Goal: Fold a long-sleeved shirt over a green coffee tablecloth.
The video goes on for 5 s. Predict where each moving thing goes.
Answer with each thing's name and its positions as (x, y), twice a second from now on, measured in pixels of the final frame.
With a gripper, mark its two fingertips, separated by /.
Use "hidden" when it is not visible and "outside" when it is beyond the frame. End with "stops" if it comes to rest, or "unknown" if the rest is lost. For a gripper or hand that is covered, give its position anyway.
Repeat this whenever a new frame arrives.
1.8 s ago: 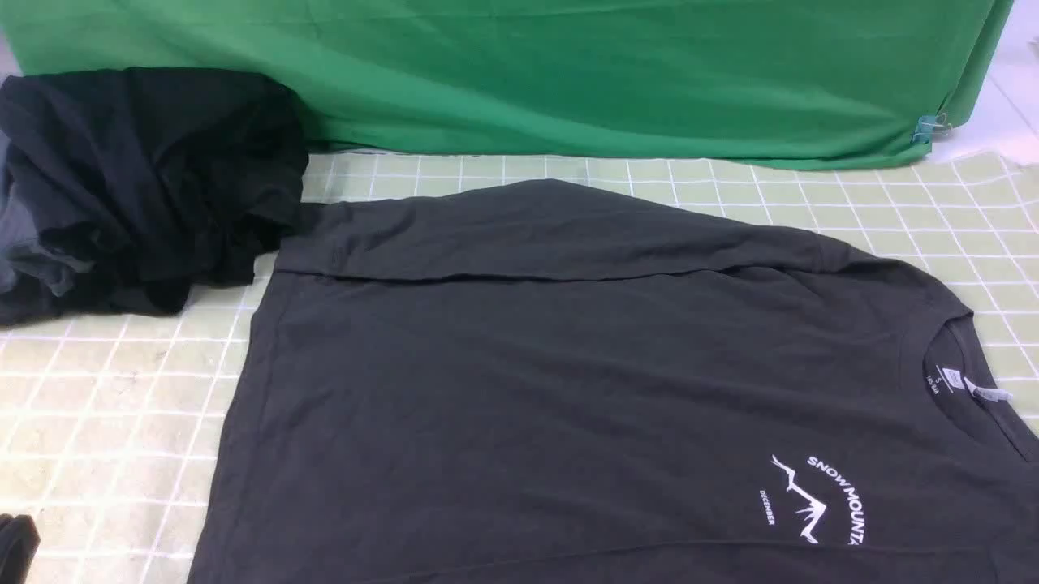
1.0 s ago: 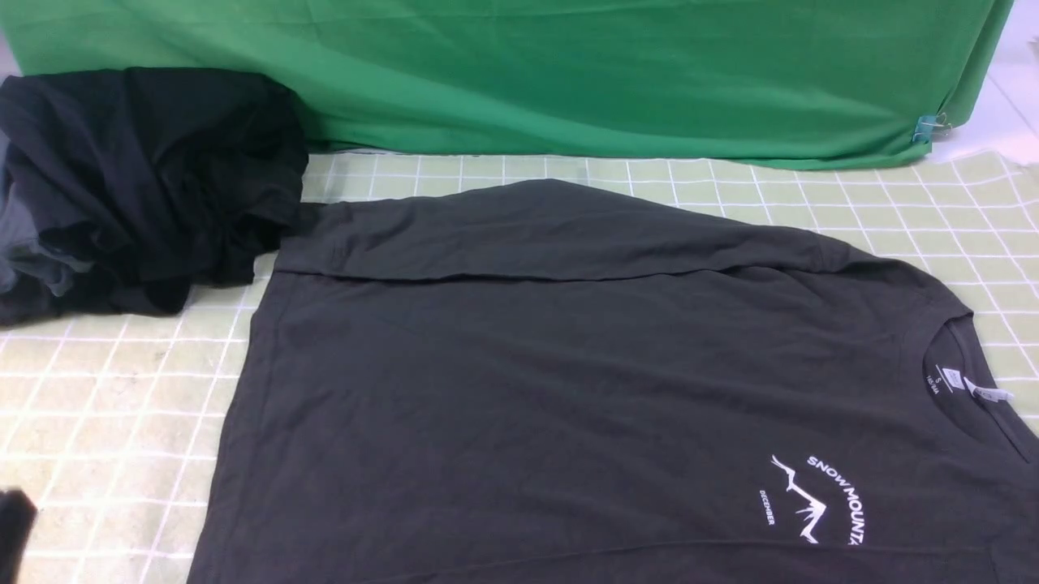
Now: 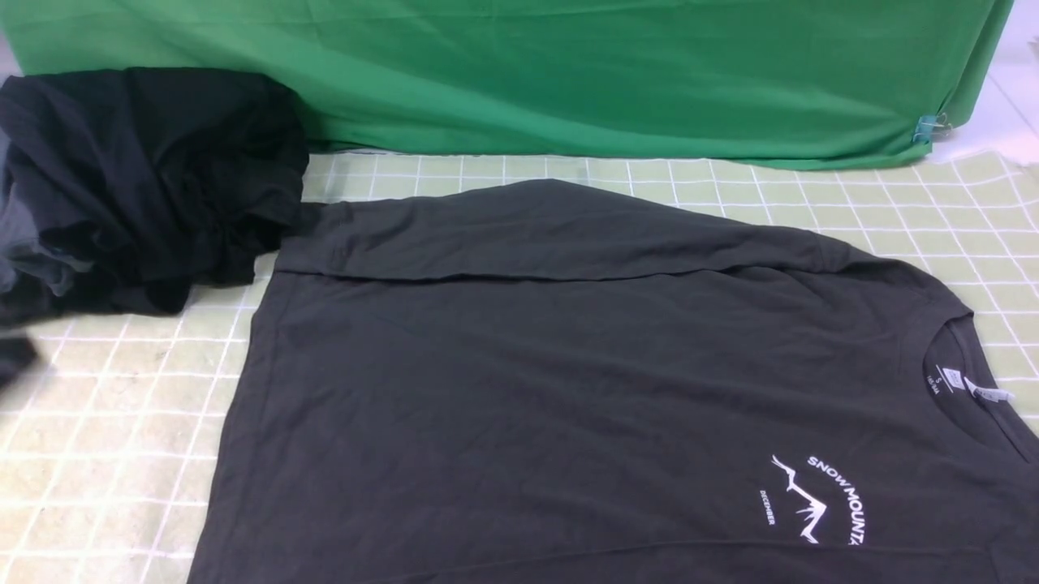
robot's left gripper: (22, 367)/(26, 365) outside outside outside (278, 410)/(281, 411) (264, 253)/(266, 253) (283, 298)/(285, 299) (287, 299)/(289, 299) (283, 316)/(285, 316) (285, 327)/(287, 327) (257, 330)/(283, 334)
robot's right gripper: outside outside (978, 495)/(982, 495) (969, 488)/(976, 487) (970, 479)/(977, 478) (938, 543)/(947, 538) outside/(761, 568) (699, 576)/(715, 560) outside outside outside

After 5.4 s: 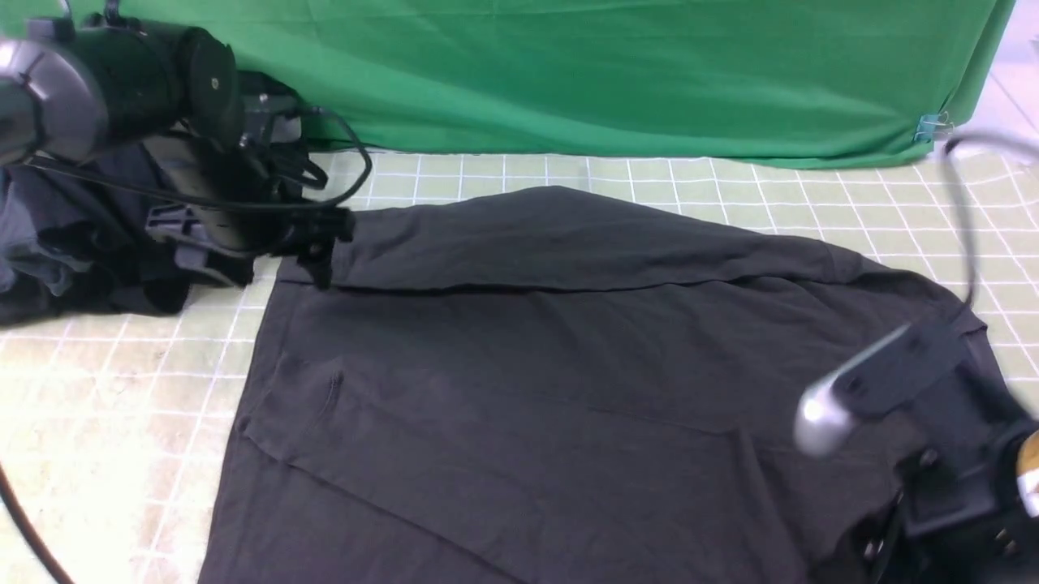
robot's left gripper: (253, 276)/(323, 276) (298, 281)/(353, 274) (334, 280)/(339, 280) (324, 249)/(328, 249) (293, 308)/(297, 308) (281, 423)/(289, 422) (234, 452)/(311, 447) outside outside outside outside
robot's right gripper: (825, 578)/(872, 540) (821, 532)/(870, 495) (821, 532)/(870, 495) (821, 532)/(870, 496) (815, 522)/(864, 486) (804, 503)/(854, 468) (804, 493)/(854, 458) (829, 510)/(880, 476) (828, 509)/(879, 473) outside outside

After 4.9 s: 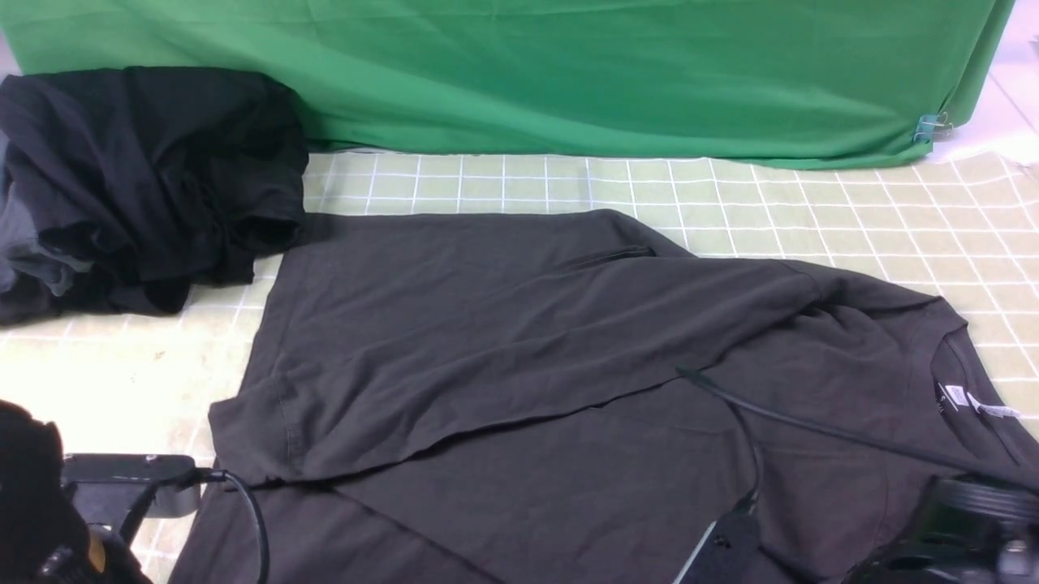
dark grey long-sleeved shirt: (589, 419) (585, 422) (571, 371) (584, 340) stops
robot's left gripper: outside outside (152, 294)/(156, 293) (267, 225)/(270, 225) (276, 218)/(283, 218) (225, 158)/(276, 158) (323, 299)/(323, 299) (315, 378)/(315, 378) (315, 378)/(315, 378) (316, 378)/(316, 378) (309, 301)/(309, 301)
robot's right gripper: outside outside (800, 314)/(804, 311) (724, 211)/(727, 209) (674, 223)/(692, 209) (774, 169)/(803, 151) (945, 255)/(974, 253) (883, 355)/(925, 352) (921, 303)/(922, 303) (920, 276)/(941, 271) outside

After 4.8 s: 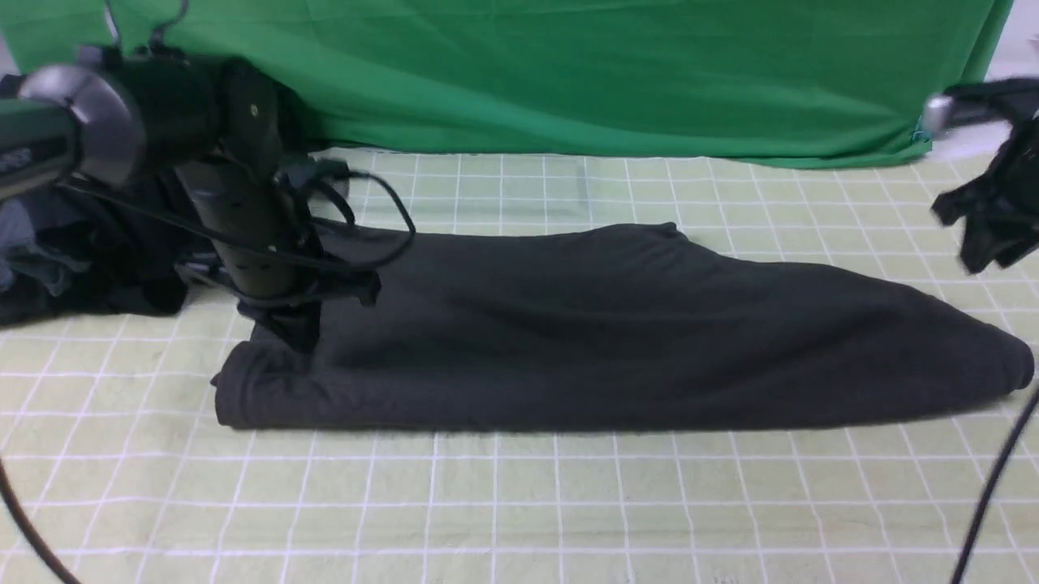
dark grey long-sleeved shirt: (588, 334) (587, 334) (584, 336) (584, 338) (587, 342) (599, 342) (616, 337) (549, 338) (487, 343) (468, 346) (468, 346)
robot's left gripper: (309, 341)/(309, 341) (311, 331)/(311, 331) (268, 390)/(268, 390) (269, 393)/(270, 393) (256, 357)/(257, 357) (237, 346)/(238, 346) (195, 309)/(195, 309) (195, 304)/(196, 304) (125, 294)/(126, 294) (145, 287)/(145, 286) (260, 300)/(274, 298)
robot's right gripper: (972, 260)/(997, 257) (1028, 324)/outside (1004, 369)/(1010, 370) (1022, 342)/outside (953, 340)/(1027, 350) (967, 371)/(974, 371) outside (661, 180)/(666, 180) (342, 286)/(346, 286) (333, 261)/(397, 255) (580, 178)/(581, 177)

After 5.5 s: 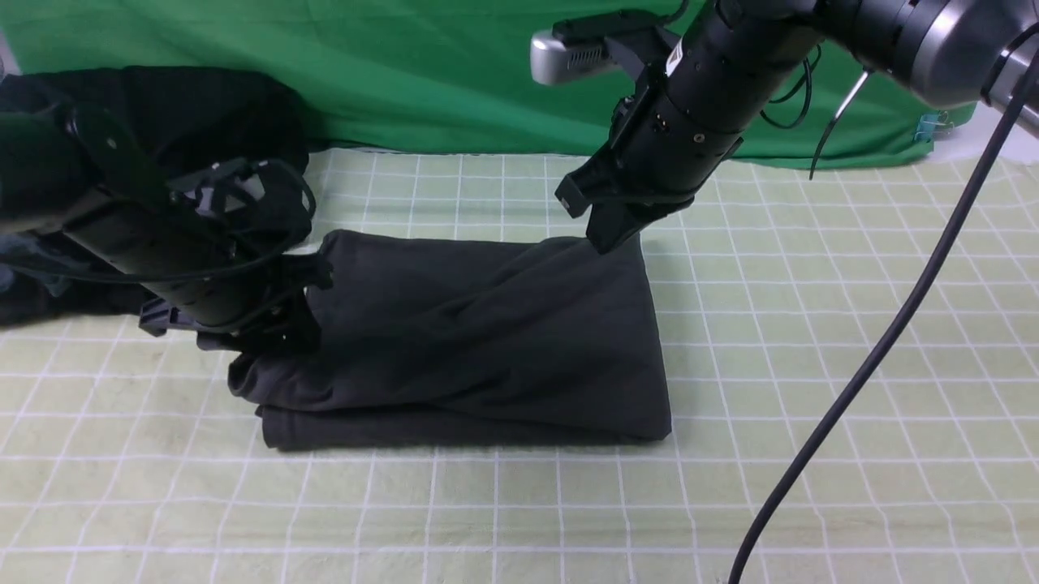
robot's left gripper: (283, 345)/(316, 336) (282, 305)/(283, 305) (264, 293)/(265, 293) (226, 332)/(264, 325) (291, 250)/(303, 248) (321, 418)/(321, 418) (323, 342)/(324, 341) (400, 428)/(400, 428) (328, 225)/(328, 225) (280, 317)/(320, 318) (301, 327)/(305, 327)
robot's right gripper: (595, 236)/(596, 235) (593, 238)/(595, 238) (594, 245)/(596, 244) (592, 245)/(595, 244) (589, 249)/(594, 248) (620, 419)/(624, 417) (634, 373)/(634, 373) (607, 417)/(607, 417) (628, 399)/(628, 399) stops

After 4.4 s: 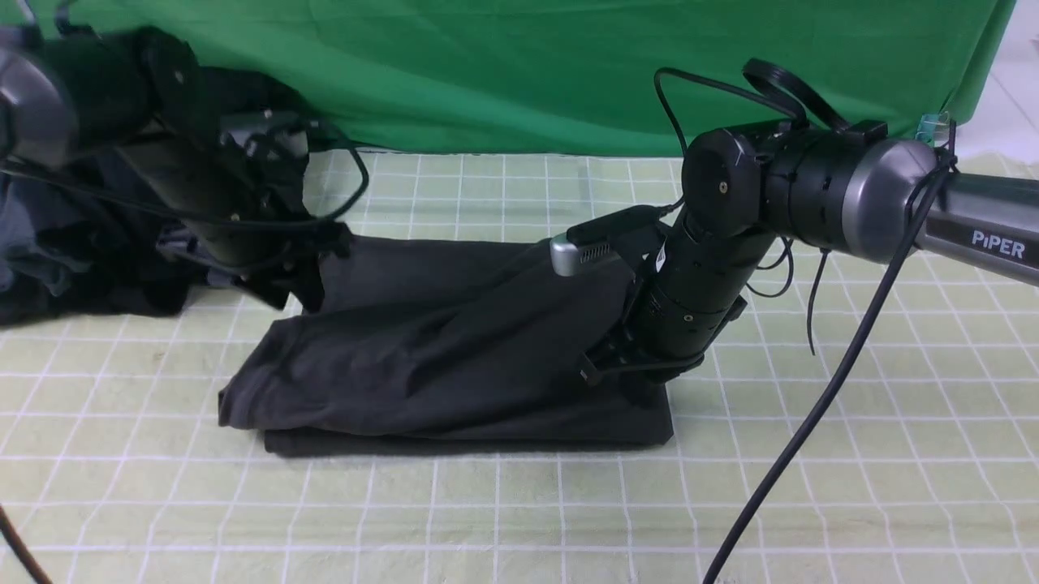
robot's left gripper: (288, 300)/(317, 300) (296, 328)/(309, 328) (268, 304)/(270, 304) (249, 316)/(252, 316) (227, 326)/(253, 326) (151, 271)/(174, 272) outside outside outside outside outside
robot's right gripper: (627, 393)/(627, 393) (628, 394)/(628, 394) (628, 395)/(628, 395) (630, 397)/(630, 397) (630, 397)/(630, 397) (705, 233)/(705, 233) outside outside outside outside outside

